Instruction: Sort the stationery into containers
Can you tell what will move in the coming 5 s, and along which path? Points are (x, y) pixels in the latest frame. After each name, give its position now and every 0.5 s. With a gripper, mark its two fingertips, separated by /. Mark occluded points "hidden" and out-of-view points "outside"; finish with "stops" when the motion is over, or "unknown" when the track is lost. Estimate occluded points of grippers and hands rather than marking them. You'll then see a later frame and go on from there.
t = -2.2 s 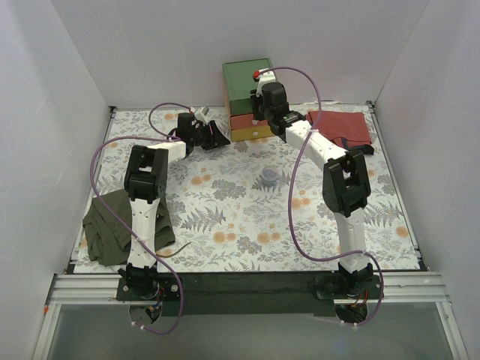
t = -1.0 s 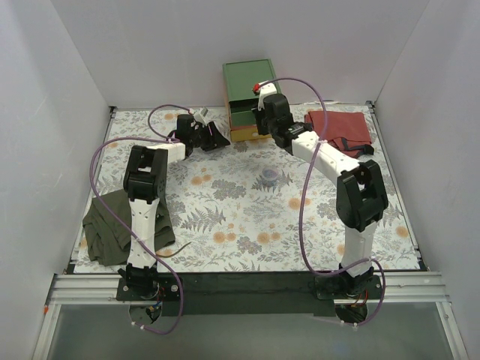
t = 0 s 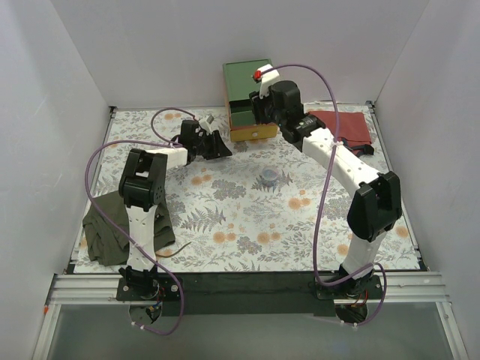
robot's right gripper: (253, 109)/(263, 104) (244, 116)/(256, 95) (257, 100)/(264, 80) (257, 101)/(265, 80) (258, 103)/(265, 80) (258, 101)/(264, 78) (254, 109)/(256, 90) (253, 118)/(254, 103) (253, 116)/(253, 109) (252, 114)/(252, 114) (251, 124)/(251, 124)

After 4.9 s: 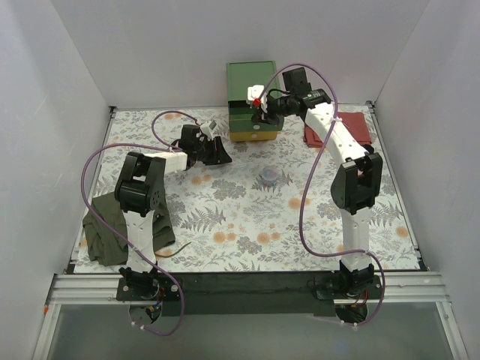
robot's left gripper: (225, 161)/(232, 160) (226, 161)/(233, 161) (222, 166)/(229, 165) (199, 171)/(206, 170) (200, 172)/(207, 171) (199, 173)/(207, 172) (204, 177)/(212, 177) (205, 179)/(213, 179) (204, 179)/(212, 179) (202, 175)/(210, 174) (197, 166)/(205, 165)
robot's right gripper: (251, 120)/(251, 120) (251, 131)/(251, 125) (252, 123)/(260, 99) (273, 178)/(282, 158) (273, 182)/(290, 171) (264, 170)/(282, 160) (261, 175)/(281, 167) (263, 172)/(276, 167) (265, 174)/(278, 168) (265, 160)/(277, 150) (251, 110)/(262, 98)

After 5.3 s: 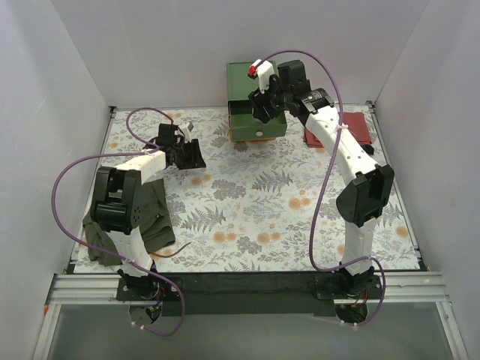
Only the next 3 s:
green drawer: (256, 120) (256, 120) (256, 120) (256, 120) (256, 119) (254, 106) (253, 96)
robot's right gripper: (255, 114)/(266, 103) (258, 114)/(269, 104) (262, 112)/(280, 100) (264, 125)/(264, 125) (263, 138)/(263, 138) (259, 116)/(259, 116) (260, 106)/(260, 106)

